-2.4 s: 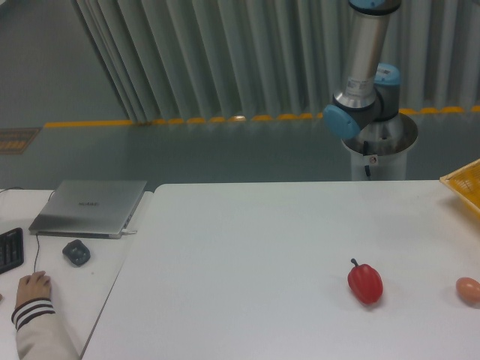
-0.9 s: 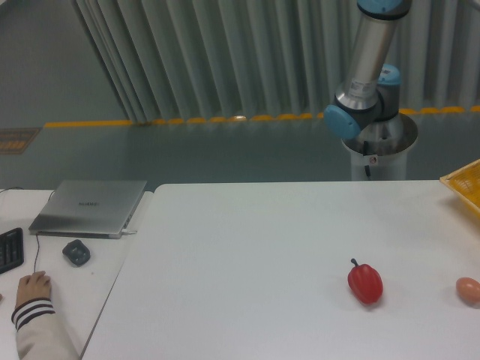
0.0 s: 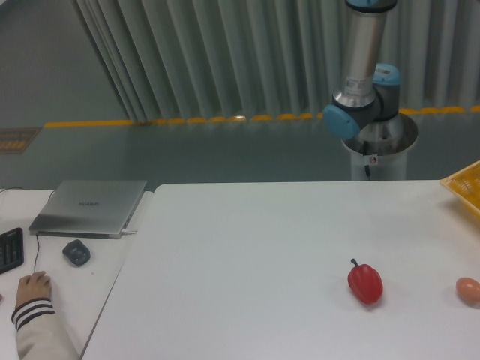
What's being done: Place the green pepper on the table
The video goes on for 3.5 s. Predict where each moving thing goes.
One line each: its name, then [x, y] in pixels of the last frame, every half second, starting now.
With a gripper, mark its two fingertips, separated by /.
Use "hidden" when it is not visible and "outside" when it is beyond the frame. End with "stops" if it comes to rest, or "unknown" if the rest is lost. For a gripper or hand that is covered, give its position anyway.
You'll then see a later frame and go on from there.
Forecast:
green bell pepper: hidden hidden [449, 222] [434, 243] [429, 262] [431, 272] stops
gripper: outside outside [454, 231]/[447, 218] [435, 264]/[428, 248] [439, 268]/[422, 235] [475, 238]/[451, 208] outside outside

